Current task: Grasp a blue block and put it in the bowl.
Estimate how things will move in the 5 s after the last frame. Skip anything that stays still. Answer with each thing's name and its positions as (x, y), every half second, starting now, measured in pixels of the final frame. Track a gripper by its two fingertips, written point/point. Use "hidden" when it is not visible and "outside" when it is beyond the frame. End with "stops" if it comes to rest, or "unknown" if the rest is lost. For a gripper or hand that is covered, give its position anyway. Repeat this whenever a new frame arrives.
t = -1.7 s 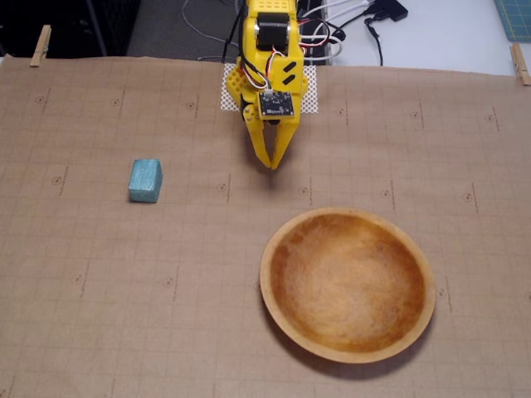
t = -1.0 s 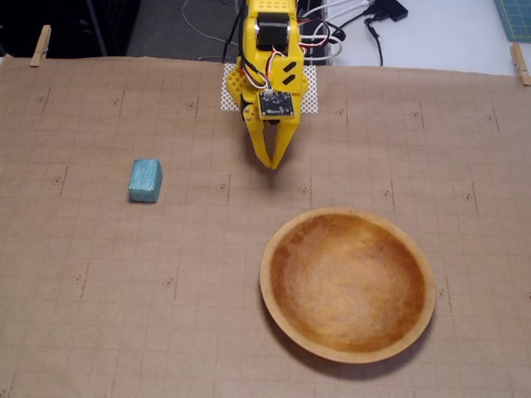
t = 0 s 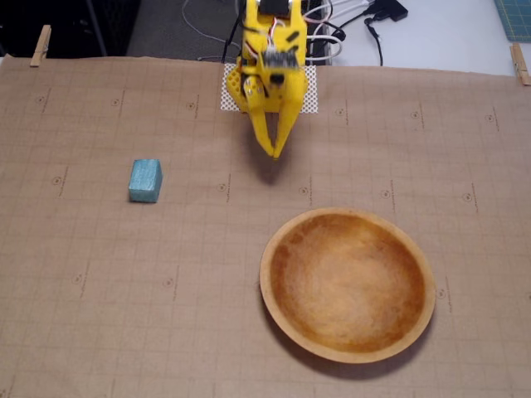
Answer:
gripper: (274, 159)/(274, 159) (275, 133)/(275, 133) (257, 134)/(257, 134) (204, 176)/(190, 171) (167, 184)/(122, 162) (175, 181)/(131, 159) (176, 180)/(135, 157) (170, 175)/(131, 151) (170, 175)/(131, 151) (180, 181)/(131, 153) (173, 199)/(121, 171)

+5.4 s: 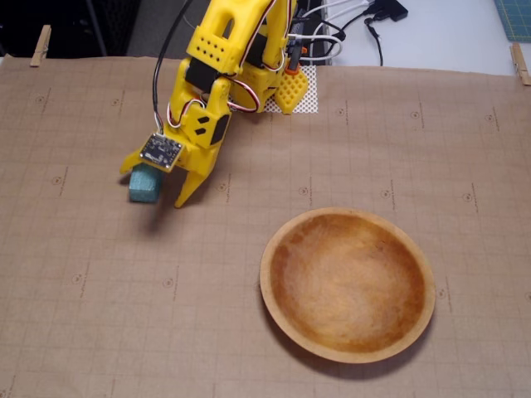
blue block: (145, 181) (145, 181) (148, 183) (157, 191) (158, 191) (162, 187) (218, 164) (278, 140) (337, 116) (360, 171) (335, 222)
gripper: (175, 205)/(122, 181) (173, 204)/(120, 179) (174, 199)/(128, 176) (172, 201)/(151, 190) (172, 200)/(157, 193) (172, 198)/(156, 190) (202, 168)/(183, 162) (273, 131)/(250, 130) (348, 123)/(327, 129) (373, 172)/(354, 179) (342, 229)/(320, 232)

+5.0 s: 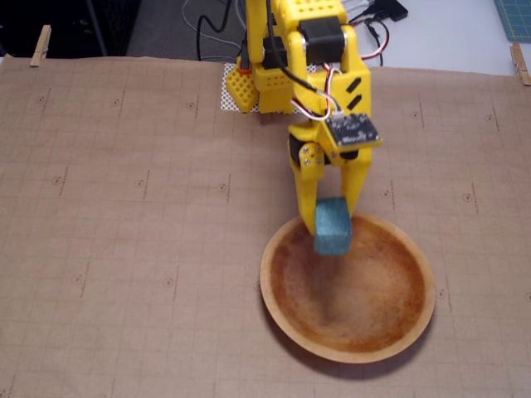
blue block: (333, 226) (365, 265) (366, 278) (359, 284) (350, 287) (342, 288) stops
gripper: (342, 231)/(320, 234) (370, 266)/(349, 271) (372, 280)/(352, 285) (364, 284)/(344, 289) (361, 285)/(320, 295) (367, 279)/(315, 291) (364, 210)/(308, 222) (315, 148)/(278, 151) (284, 127)/(284, 127) (271, 140)/(271, 140) (269, 157)/(269, 157)

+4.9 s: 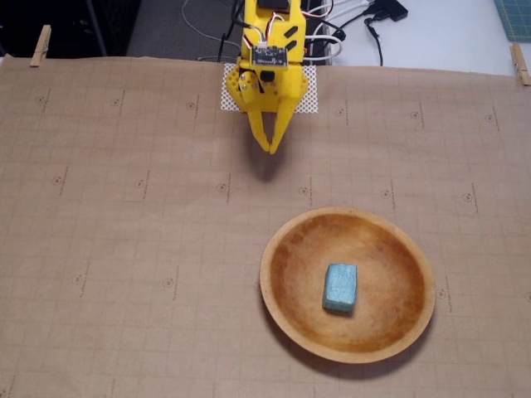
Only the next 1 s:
gripper: (270, 154)/(270, 154) (268, 166)/(268, 166) (268, 169)/(268, 169)

